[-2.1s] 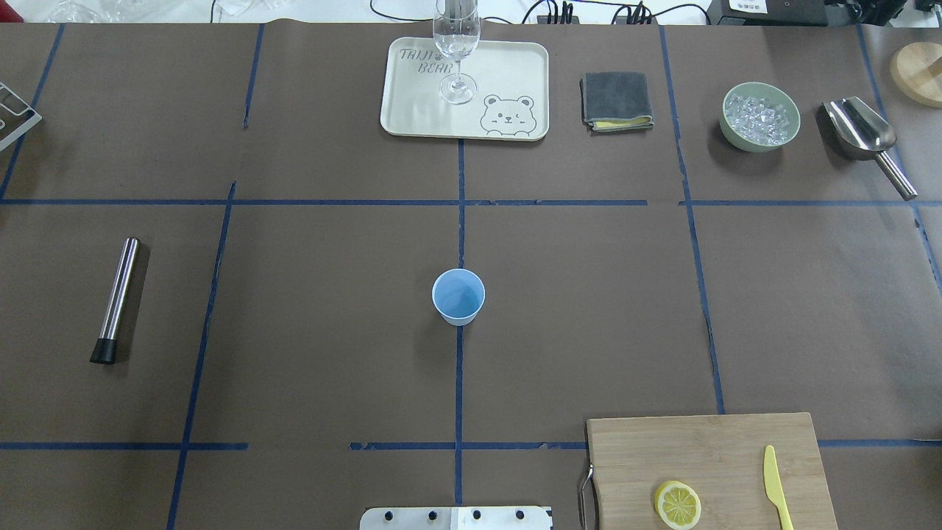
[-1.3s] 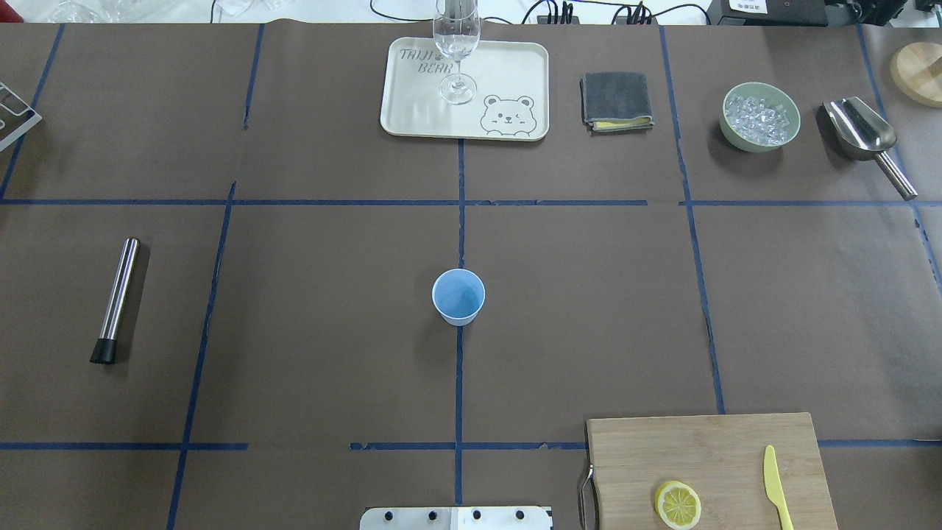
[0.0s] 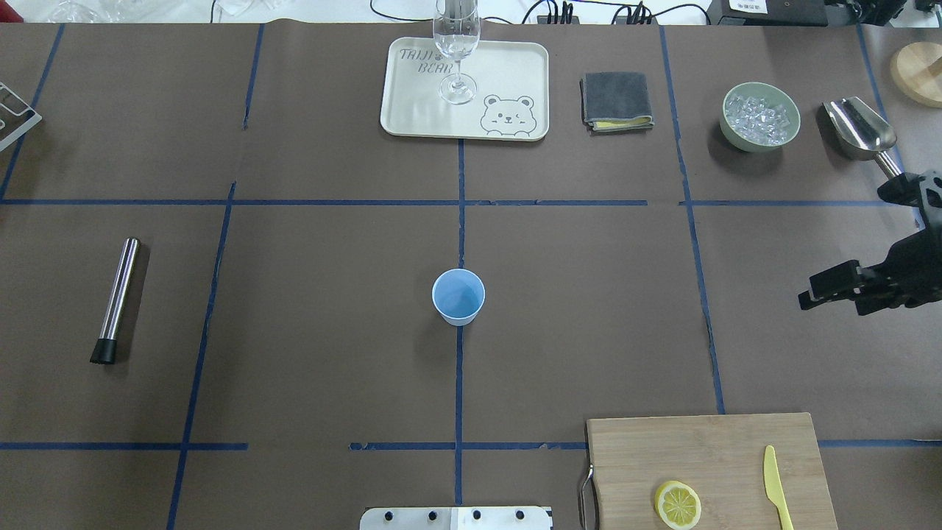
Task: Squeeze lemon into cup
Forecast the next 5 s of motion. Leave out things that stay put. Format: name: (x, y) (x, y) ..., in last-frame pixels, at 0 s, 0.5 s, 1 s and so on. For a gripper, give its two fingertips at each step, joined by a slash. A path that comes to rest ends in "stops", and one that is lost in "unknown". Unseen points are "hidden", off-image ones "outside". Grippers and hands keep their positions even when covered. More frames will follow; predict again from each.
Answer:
lemon slice: (679, 506) (679, 506) (679, 506) (679, 506) (679, 506) (679, 506) (679, 506) (681, 502) (685, 492) (667, 461) (611, 390)
robot's right gripper: (803, 304)/(857, 309) (687, 420)/(745, 425) (661, 497)/(722, 501) (666, 502)/(728, 508) (657, 505)/(718, 511) (655, 505)/(715, 511) (655, 505)/(711, 510) (661, 502)/(696, 506) (668, 491)/(690, 493) (662, 460)/(684, 464) (584, 374)/(604, 381)

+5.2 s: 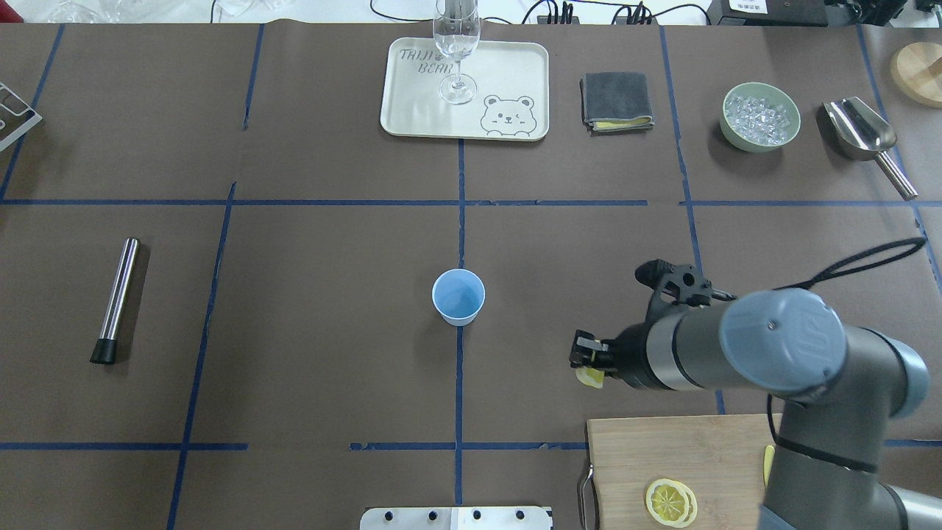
lemon slice: (593, 368) (490, 285) (464, 279) (462, 288) (460, 297) stops
robot's left gripper: outside outside outside outside outside outside outside/(7, 235) (50, 248)/(101, 252) (92, 266)/(140, 271) (111, 276)/(148, 281) (131, 273)/(146, 275)
robot's right gripper: (553, 338)/(573, 346) (477, 280)/(499, 290) (452, 275)/(477, 286) (437, 296)/(476, 313) (441, 282)/(481, 299) (489, 255)/(544, 281) (640, 240)/(697, 256) (717, 243)/(775, 250) stops

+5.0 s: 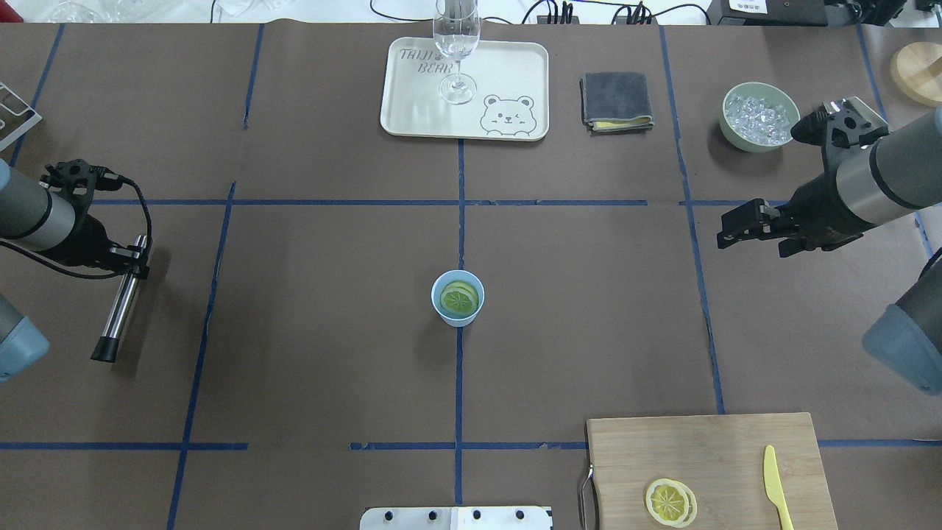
steel muddler with black tip: (124, 299) (150, 282) (262, 232) (367, 201) (419, 195) (465, 196) (455, 221) (450, 226) (450, 233) (454, 251) (459, 260)
robot's left gripper: (131, 272)/(146, 275) (155, 255)/(170, 258) (273, 196)/(287, 203) (395, 162)/(412, 169) (449, 156)/(466, 164) (474, 168)/(493, 178) (450, 192)/(470, 202) (443, 193)/(462, 201) (444, 203)/(463, 211) (449, 222)/(467, 230) (455, 233)/(472, 242)
robot's right gripper: (720, 244)/(777, 251) (722, 246)/(779, 253) (733, 253)/(791, 261) (758, 251)/(816, 261) (798, 241)/(857, 253) (810, 241)/(869, 254) stops

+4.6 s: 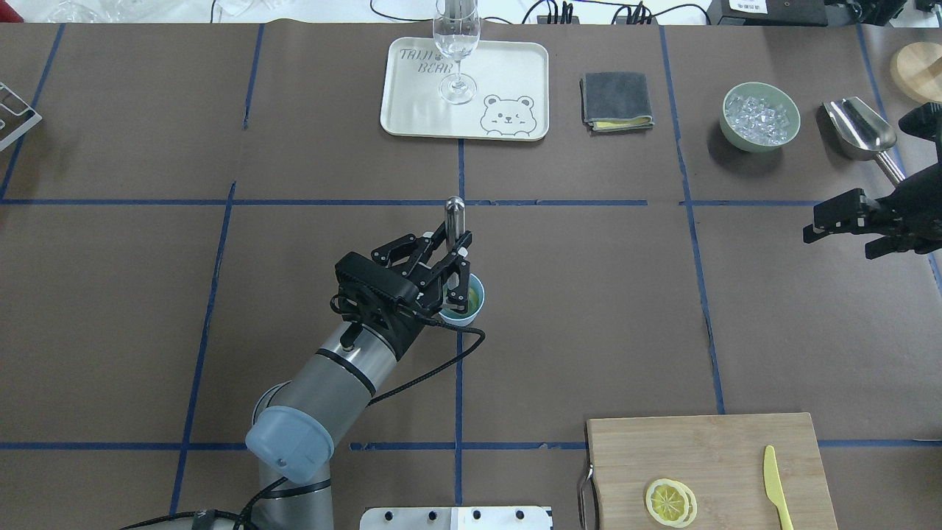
steel muddler with black tip: (456, 255) (459, 261) (461, 262) (461, 230) (462, 199) (416, 151) (300, 163) (230, 199) (166, 239) (102, 278) (93, 288)
robot's left gripper: (451, 226)/(469, 234) (455, 234)/(472, 243) (457, 237)/(474, 246) (474, 214)/(493, 226) (464, 164)/(484, 178) (414, 128)/(432, 142) (312, 128)/(326, 139) (153, 198)/(168, 204) (98, 249)/(116, 251) (92, 258)/(110, 260) (94, 260)/(112, 261)

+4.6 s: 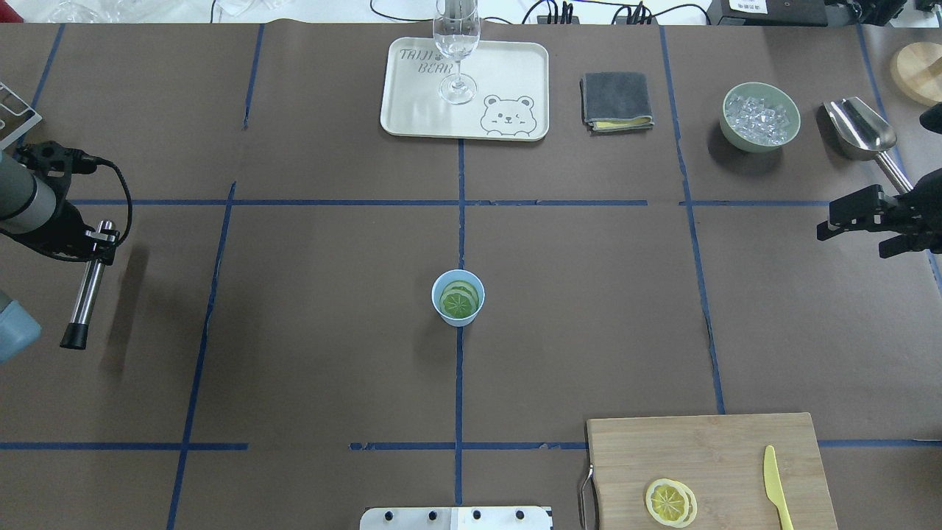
steel muddler with black tip: (90, 286) (93, 289) (97, 292) (101, 296) stops
robot's left gripper: (93, 258)/(110, 260) (95, 260)/(112, 262) (98, 262)/(115, 264) (105, 270)/(122, 272) (105, 272)/(122, 274) (97, 269)/(131, 273) (99, 240)/(136, 247) outside outside outside outside
robot's right gripper: (820, 235)/(879, 250) (820, 235)/(879, 251) (820, 235)/(879, 251) (820, 236)/(879, 251) (820, 236)/(879, 251) (820, 235)/(879, 251) (847, 218)/(906, 233) (941, 222)/outside outside outside outside

